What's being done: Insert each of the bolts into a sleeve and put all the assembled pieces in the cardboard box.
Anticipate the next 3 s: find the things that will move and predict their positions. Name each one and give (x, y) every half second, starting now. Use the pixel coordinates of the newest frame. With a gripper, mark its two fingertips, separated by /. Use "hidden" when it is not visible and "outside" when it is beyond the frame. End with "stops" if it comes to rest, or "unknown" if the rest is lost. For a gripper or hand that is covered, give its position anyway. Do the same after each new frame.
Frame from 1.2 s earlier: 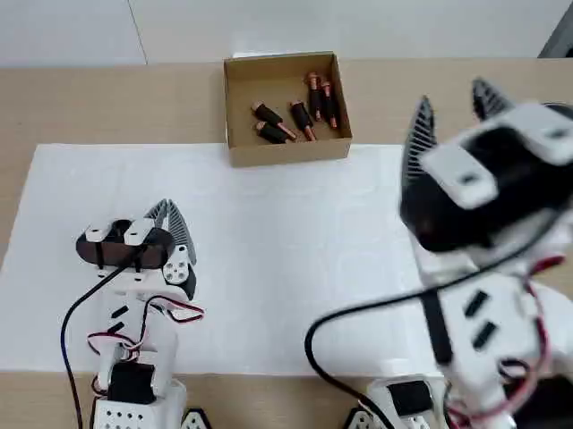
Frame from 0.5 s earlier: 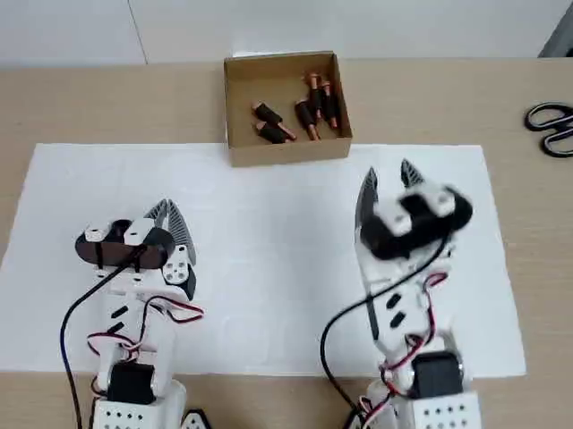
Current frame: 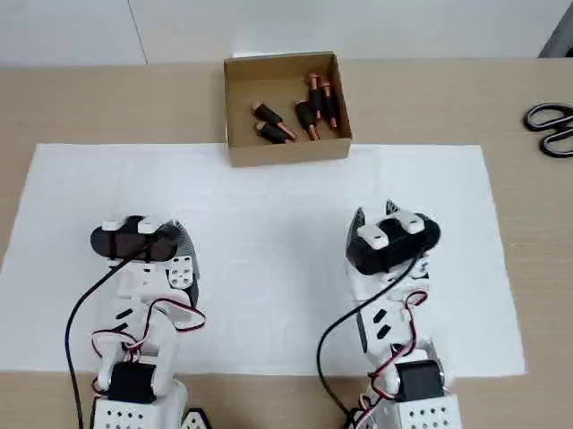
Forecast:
left gripper: (171, 221)/(177, 221) (177, 251)/(184, 250) stops
right gripper: (360, 207)/(389, 200) (364, 265)/(406, 262) stops

